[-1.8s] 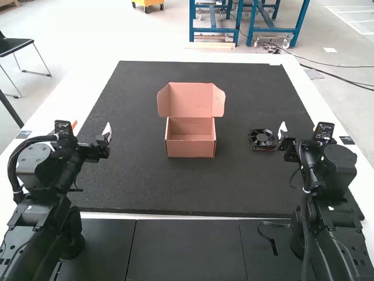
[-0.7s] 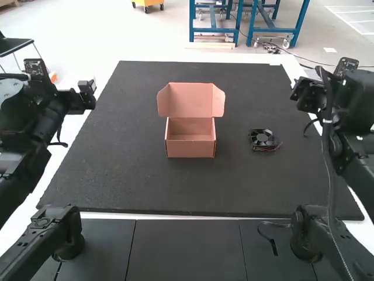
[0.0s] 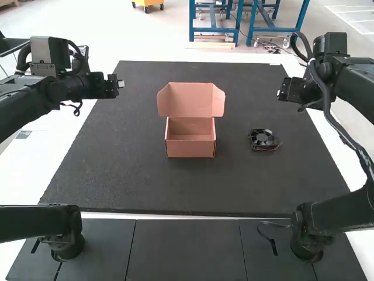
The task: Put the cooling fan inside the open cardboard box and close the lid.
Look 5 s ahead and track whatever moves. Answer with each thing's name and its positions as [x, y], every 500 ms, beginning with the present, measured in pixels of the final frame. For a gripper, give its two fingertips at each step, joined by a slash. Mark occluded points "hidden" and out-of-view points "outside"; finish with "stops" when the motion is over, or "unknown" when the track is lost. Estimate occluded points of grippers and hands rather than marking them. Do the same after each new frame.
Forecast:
black cooling fan: [262, 139] [262, 139] [262, 139] [262, 139] [262, 139] [262, 139] [262, 139] [262, 139] [262, 139] [262, 139] [264, 127]
robot's left gripper: [94, 87]/[120, 84] [127, 90]/[150, 89] [126, 96]/[149, 95] [125, 96]/[149, 94] [122, 95]/[146, 92] [121, 93]/[145, 90] [121, 93]/[145, 90] [121, 85]/[145, 82] stops
robot's right gripper: [282, 97]/[309, 101] [281, 101]/[308, 103] [280, 131]/[304, 131] [276, 132]/[299, 133] [274, 134]/[297, 135] [273, 137]/[295, 139] [272, 139]/[294, 140] [271, 140]/[293, 141] [273, 140]/[280, 140] [273, 140]/[273, 140] [273, 131]/[273, 131]

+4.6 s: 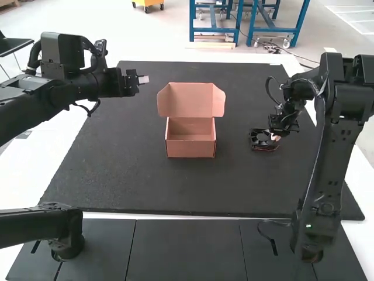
black cooling fan: [262, 139] [265, 124] [266, 114] [239, 113] [212, 113] [199, 119] [193, 120] [189, 117] [186, 115] [188, 115] [191, 118]
robot's left gripper: [121, 83]/[145, 79] [122, 84]/[146, 80] [122, 85]/[146, 81] [123, 91]/[147, 87] [123, 90]/[147, 86] [123, 89]/[147, 85] [123, 89]/[147, 84] [123, 88]/[147, 83] [123, 94]/[147, 89] [122, 104]/[146, 101] [123, 109]/[146, 107]
robot's right gripper: [273, 140]/[273, 140] [275, 124]/[275, 124] [278, 116]/[278, 116] [261, 116]/[261, 116] [226, 114]/[226, 114] [214, 119]/[214, 119] [207, 121]/[207, 121] [201, 117]/[201, 117] [198, 115]/[198, 115] [199, 113]/[199, 113] [203, 118]/[203, 118]

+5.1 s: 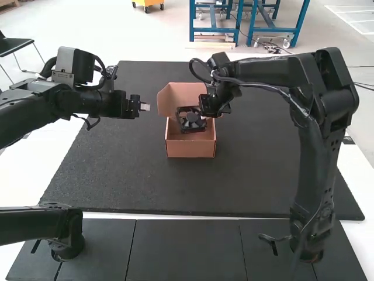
black cooling fan: [191, 119] [192, 124] [188, 133] [185, 139] stops
robot's left gripper: [123, 109]/[146, 108] [123, 108]/[147, 107] [123, 107]/[147, 106] [123, 106]/[147, 105] [118, 107]/[143, 105] [120, 100]/[144, 99] [120, 100]/[145, 99] [123, 109]/[147, 108] [125, 105]/[148, 105] [133, 104]/[156, 105] [134, 102]/[157, 103]
robot's right gripper: [203, 118]/[203, 118] [203, 121]/[203, 121] [200, 129]/[200, 129] [195, 127]/[202, 126] [188, 108]/[207, 106] [198, 91]/[219, 87] [215, 101]/[235, 94] [211, 95]/[231, 88] [214, 97]/[233, 92] [216, 98]/[230, 95] [218, 99]/[222, 98]

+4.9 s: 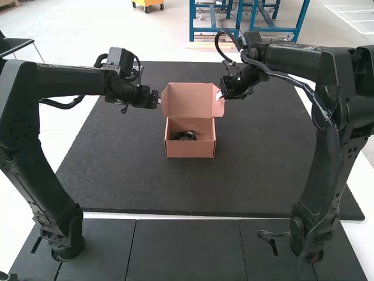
cardboard box with hinged lid: [191, 120] [191, 120] [191, 120] [191, 120] [190, 120] [190, 123] [190, 124] [190, 125] [190, 128] stops
robot's left gripper: [134, 101]/[157, 102] [136, 104]/[159, 105] [139, 107]/[162, 108] [139, 108]/[162, 110] [138, 107]/[161, 108] [137, 106]/[160, 108] [136, 107]/[160, 109] [148, 110]/[170, 112] [145, 108]/[168, 111] [141, 90]/[165, 92] [145, 95]/[168, 97]
robot's right gripper: [217, 99]/[224, 98] [218, 98]/[220, 97] [217, 99]/[217, 99] [215, 101]/[215, 101] [215, 103]/[215, 103] [213, 110]/[213, 110] [214, 117]/[214, 117] [214, 117]/[214, 117] [217, 126]/[217, 126] [211, 127]/[230, 124] [216, 88]/[237, 85]

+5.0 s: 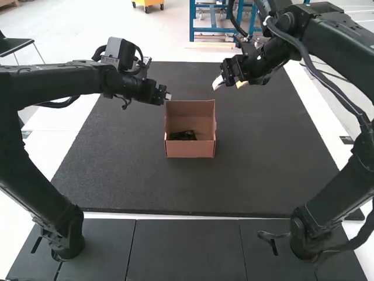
cardboard box with hinged lid: [190, 129] [190, 129] [190, 129] [190, 128] [190, 132] [190, 136] stops
robot's left gripper: [145, 95]/[168, 97] [147, 96]/[170, 98] [149, 90]/[171, 92] [152, 89]/[174, 90] [152, 103]/[173, 105] [152, 111]/[173, 113] [155, 117]/[176, 120] [155, 126]/[175, 129] [155, 129]/[176, 132] [153, 89]/[175, 92] [134, 100]/[158, 102]
robot's right gripper: [216, 88]/[237, 85] [217, 91]/[238, 90] [217, 94]/[238, 93] [217, 96]/[238, 95] [217, 96]/[238, 95] [216, 92]/[238, 91] [216, 92]/[238, 91] [216, 89]/[238, 89] [216, 89]/[237, 88] [212, 75]/[233, 74] [232, 72]/[256, 71]

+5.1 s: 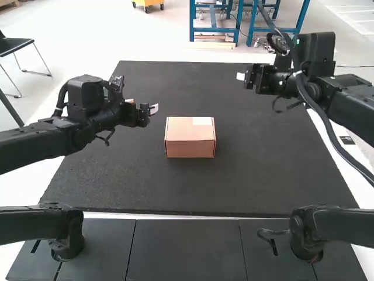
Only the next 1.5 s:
robot's left gripper: [131, 104]/[155, 106] [108, 121]/[132, 122] [91, 122]/[117, 125] [80, 128]/[109, 132]
robot's right gripper: [239, 77]/[263, 77] [268, 106]/[293, 110] [281, 124]/[306, 129] [283, 128]/[310, 130]

